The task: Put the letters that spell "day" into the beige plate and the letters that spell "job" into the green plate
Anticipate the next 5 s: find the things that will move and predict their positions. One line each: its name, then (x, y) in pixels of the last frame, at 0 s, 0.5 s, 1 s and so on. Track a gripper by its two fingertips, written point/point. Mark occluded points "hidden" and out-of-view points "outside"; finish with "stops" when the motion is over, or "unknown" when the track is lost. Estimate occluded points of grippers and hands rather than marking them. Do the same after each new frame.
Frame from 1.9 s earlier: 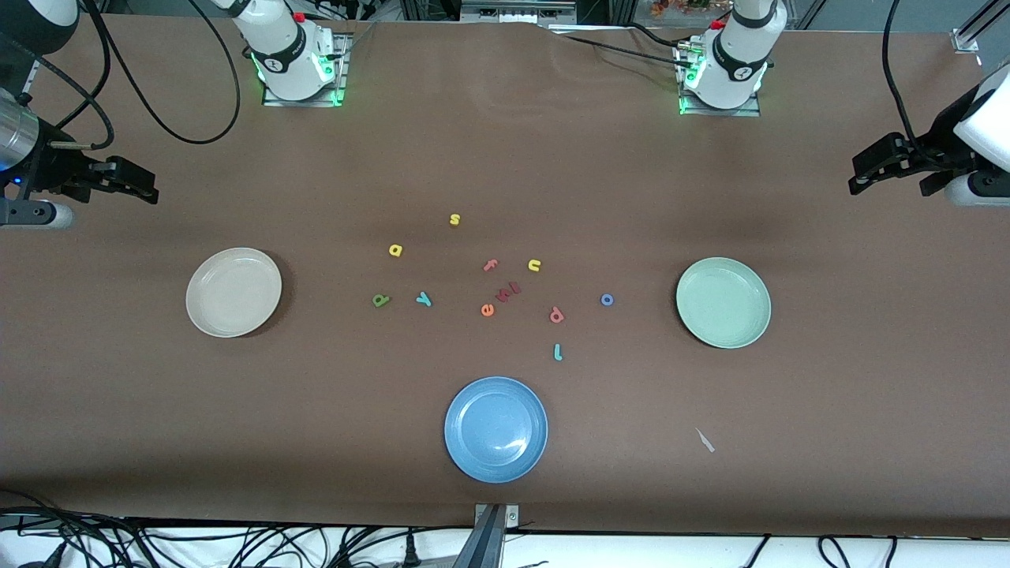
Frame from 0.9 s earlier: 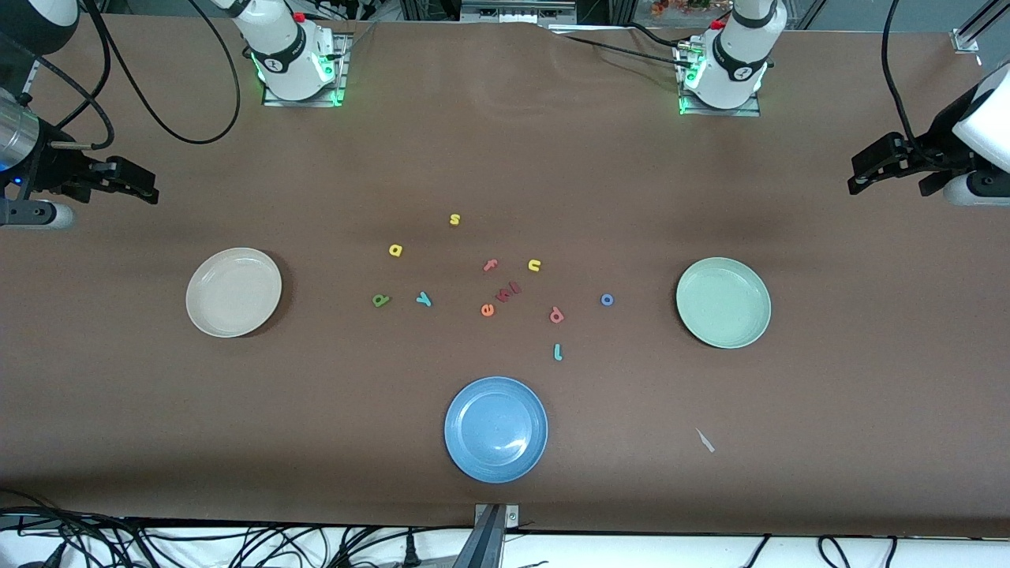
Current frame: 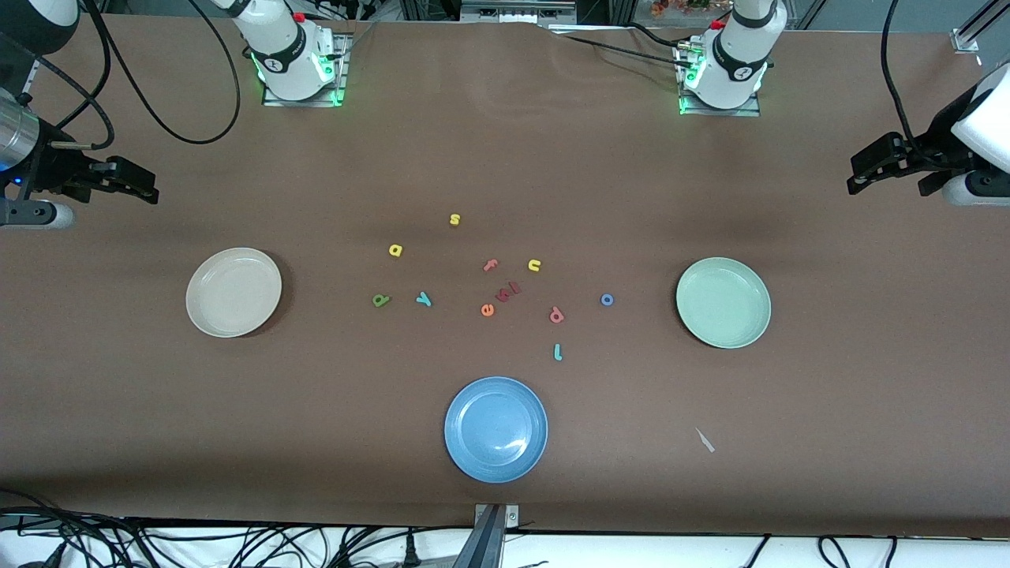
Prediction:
robot's left gripper: (851, 188)/(916, 189) (851, 188)/(916, 189) (851, 188)/(916, 189) (851, 188)/(916, 189) (820, 190)/(885, 195) (766, 213)/(825, 221) (718, 239)/(772, 250) (651, 263)/(698, 279) (602, 277)/(647, 285) (578, 294)/(620, 281) (544, 314)/(577, 292)
robot's right gripper: (92, 197)/(154, 198) (92, 197)/(154, 198) (94, 195)/(155, 196) (94, 195)/(156, 196) (94, 196)/(156, 197) (115, 220)/(175, 219) (149, 238)/(206, 234) (182, 240)/(237, 234) (248, 237)/(297, 238) (290, 237)/(335, 251) (349, 249)/(385, 273)

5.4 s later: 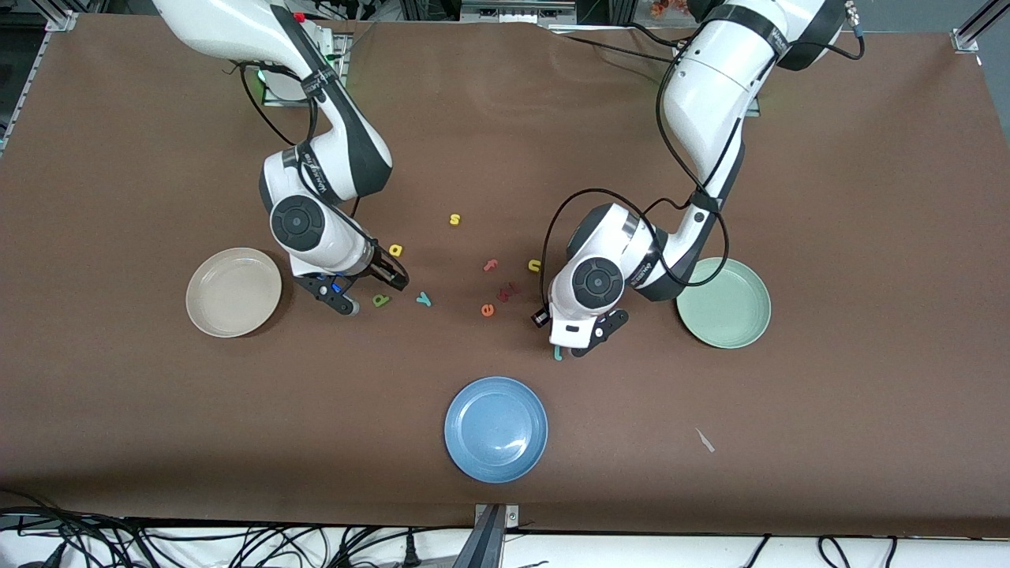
robot's left gripper: (544, 312)/(565, 297) (546, 321)/(562, 309) (547, 322)/(561, 311) (550, 320)/(558, 314) (557, 324)/(566, 317) (602, 310)/(613, 305) (667, 313)/(679, 310) (705, 308)/(717, 307) (703, 307)/(714, 307) (699, 309)/(710, 309) (691, 309)/(720, 309)
robot's right gripper: (363, 257)/(397, 280) (356, 272)/(388, 296) (365, 278)/(393, 303) (365, 278)/(392, 303) (370, 283)/(393, 304) (373, 287)/(391, 303) (375, 290)/(389, 304) (375, 292)/(387, 304) stops

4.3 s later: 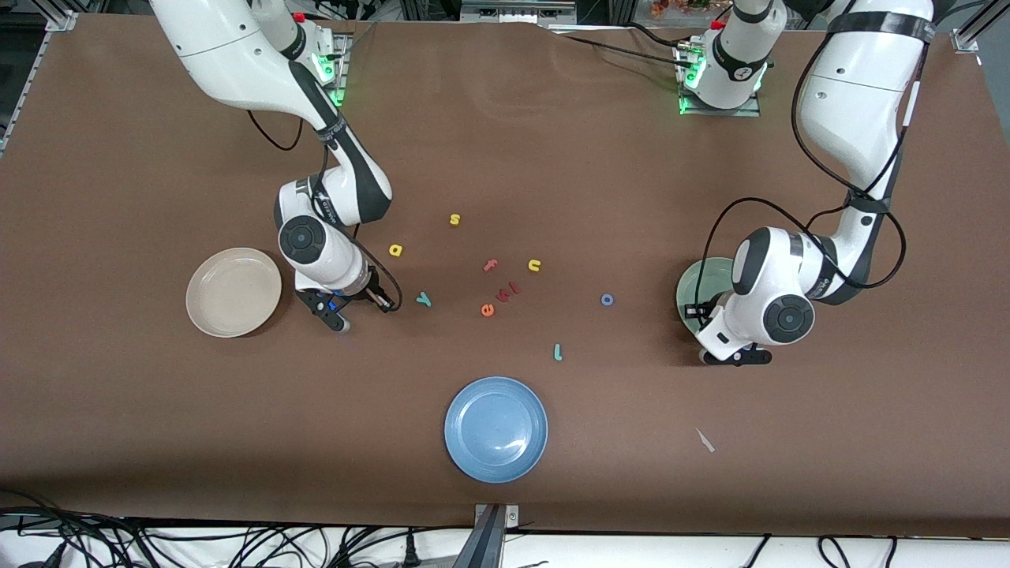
robot's left gripper: (697, 309)/(709, 309) (695, 309)/(715, 309) (687, 303)/(730, 303) (632, 281)/(674, 277) (599, 271)/(620, 268) (600, 293)/(620, 290) (594, 296)/(613, 294) (599, 302)/(618, 299) (598, 301)/(614, 298) (601, 301)/(611, 299) (612, 299)/(623, 297)
robot's right gripper: (377, 295)/(385, 302) (376, 295)/(384, 302) (340, 294)/(350, 299) (278, 287)/(290, 290) (231, 287)/(243, 286) (216, 290)/(228, 287) (205, 289)/(245, 283) (259, 264)/(301, 272) (317, 245)/(356, 260) (341, 235)/(381, 249) (358, 232)/(397, 242)

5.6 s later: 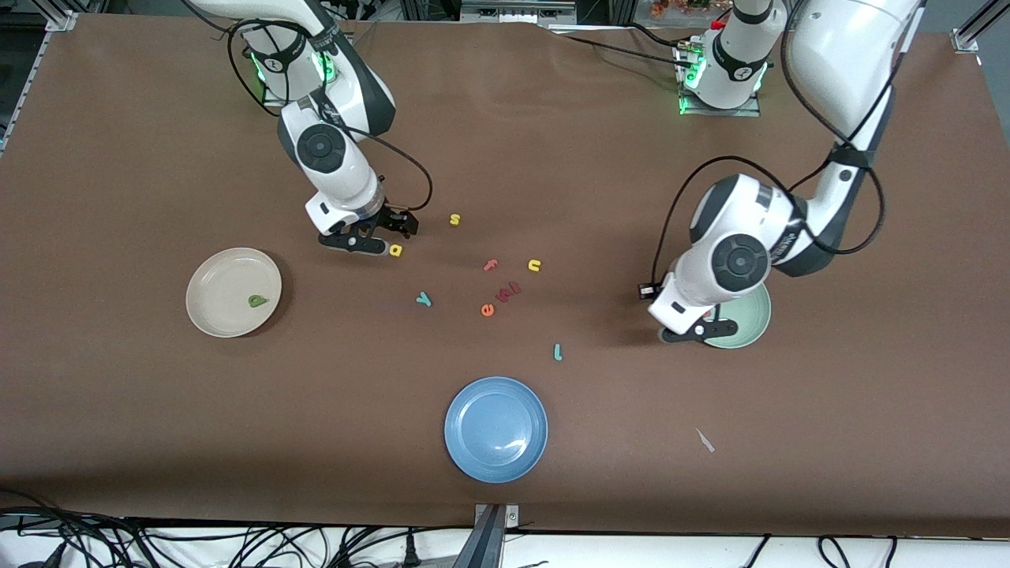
robot's left gripper: (656, 293)/(668, 292) (715, 284)/(727, 284) (719, 272)/(731, 272) (708, 270)/(719, 270) (703, 274)/(714, 274) (700, 278)/(731, 279) (694, 275)/(740, 280) (656, 270)/(704, 282) (624, 289)/(670, 302) (613, 290)/(659, 305) (616, 293)/(663, 307)
robot's right gripper: (367, 229)/(406, 235) (370, 233)/(408, 238) (373, 239)/(411, 244) (378, 244)/(410, 248) (378, 248)/(407, 253) (382, 250)/(403, 253) (383, 250)/(401, 253) (383, 250)/(400, 253) stops

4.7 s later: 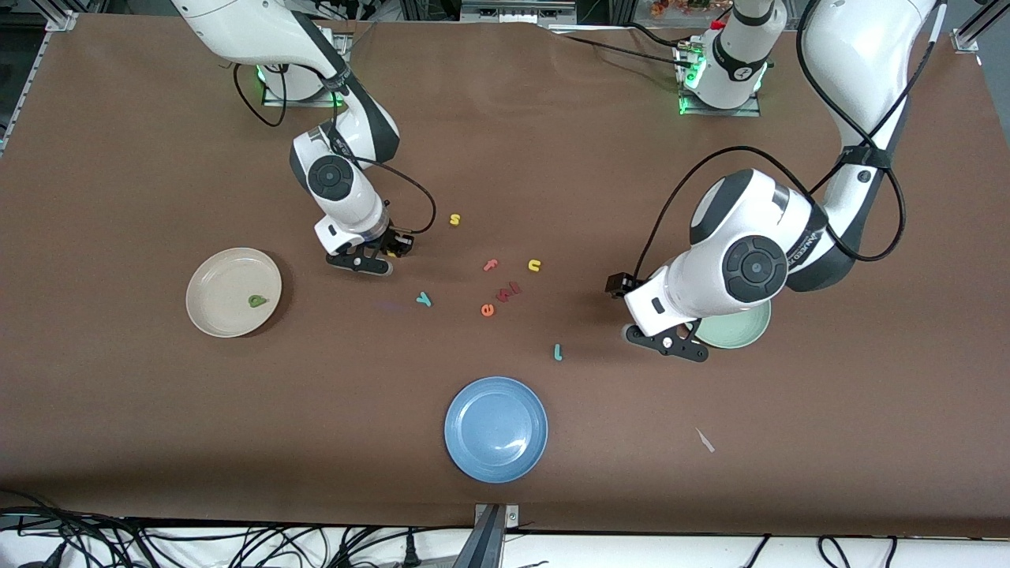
yellow letter a: (395, 249) (386, 258) (332, 266) (279, 275) (241, 281) (240, 281) hidden hidden (240, 281) stops
robot's left gripper: (616, 292)/(662, 306) (616, 293)/(662, 307) (614, 296)/(661, 307) (585, 301)/(632, 304) (556, 321)/(601, 319) (545, 341)/(586, 339) (545, 352)/(575, 350) (547, 352)/(574, 351) (549, 351)/(572, 352) stops
robot's right gripper: (386, 252)/(398, 254) (382, 258)/(394, 260) (320, 272)/(333, 273) (261, 283)/(274, 282) (226, 282)/(240, 281) (221, 283)/(259, 278) (248, 287)/(291, 277) (282, 284)/(324, 269) (320, 284)/(360, 265) (358, 302)/(396, 280) (387, 307)/(422, 284)

